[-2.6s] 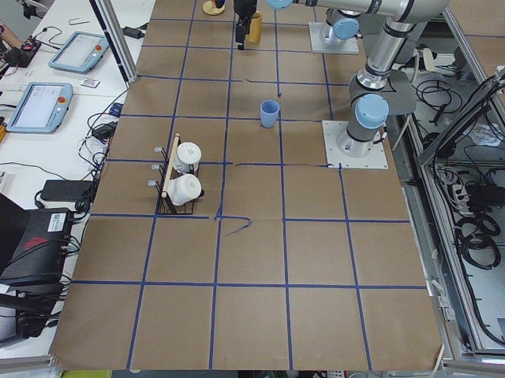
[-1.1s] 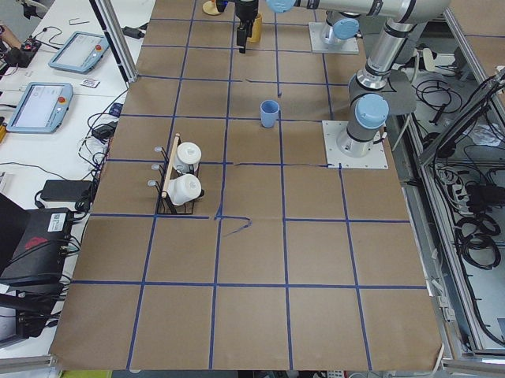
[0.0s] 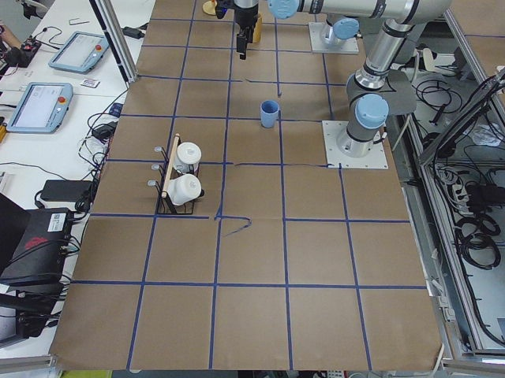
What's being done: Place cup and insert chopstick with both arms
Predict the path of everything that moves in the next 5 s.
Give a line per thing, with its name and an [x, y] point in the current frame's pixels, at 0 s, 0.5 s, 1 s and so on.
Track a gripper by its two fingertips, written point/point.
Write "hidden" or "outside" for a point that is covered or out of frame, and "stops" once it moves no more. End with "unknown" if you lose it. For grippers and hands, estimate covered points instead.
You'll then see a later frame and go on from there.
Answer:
robot's left gripper: [243, 59]/[249, 44] [244, 61]/[250, 46] [244, 61]/[250, 46] [244, 61]/[250, 46] [244, 61]/[250, 46] [244, 61]/[250, 46] [244, 62]/[251, 46] [246, 63]/[252, 47] [246, 66]/[252, 51] [247, 68]/[253, 52] [246, 77]/[254, 61]
robot's right gripper: outside outside outside outside outside [240, 7]/outside [240, 6]/[241, 1] [239, 3]/[240, 0] [238, 0]/outside outside outside

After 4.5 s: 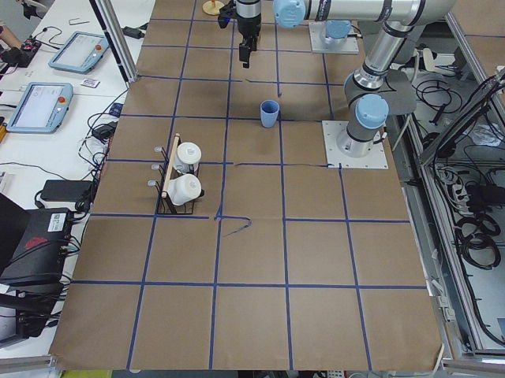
light blue cup: [269, 113] [269, 113] [269, 113] [269, 113] [269, 113] [269, 113] [269, 113] [263, 109] [255, 102] [253, 87] [251, 72]
robot's left gripper: [247, 68]/[253, 52] [246, 77]/[254, 61] [247, 78]/[255, 62] [249, 80]/[257, 63] [264, 99]/[269, 82] [267, 108]/[271, 93] [269, 108]/[272, 95] [268, 104]/[269, 102] [254, 88]/[254, 87] [242, 65]/[242, 64] [249, 59]/[249, 59]

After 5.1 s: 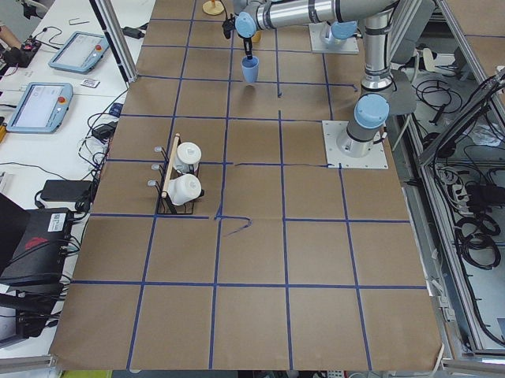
pink chopstick: hidden hidden hidden hidden hidden hidden hidden [249, 43] [249, 49] [249, 55] [249, 57]
robot's left gripper: [250, 60]/[250, 59] [252, 61]/[252, 60] [252, 64]/[250, 55] [244, 57]/[244, 43] [243, 43]/[247, 29] [249, 46]/[253, 31] [246, 50]/[252, 35] [246, 50]/[252, 34] [245, 51]/[251, 36] [243, 53]/[248, 38] [251, 53]/[255, 40]
robot's right gripper: outside outside outside outside outside outside [233, 11]/[233, 10] [240, 21]/[241, 20] [242, 26]/[243, 25] [242, 30]/[242, 29] [240, 29]/[242, 21]

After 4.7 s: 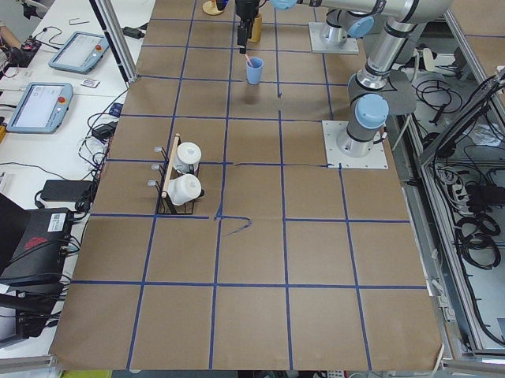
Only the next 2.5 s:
robot's left gripper: [244, 55]/[249, 41] [260, 54]/[261, 40] [264, 55]/[264, 42] [265, 59]/[265, 45] [267, 65]/[266, 51] [264, 70]/[262, 56]
robot's right gripper: [241, 31]/[242, 28] [239, 24]/[242, 13] [235, 6]/outside outside outside outside

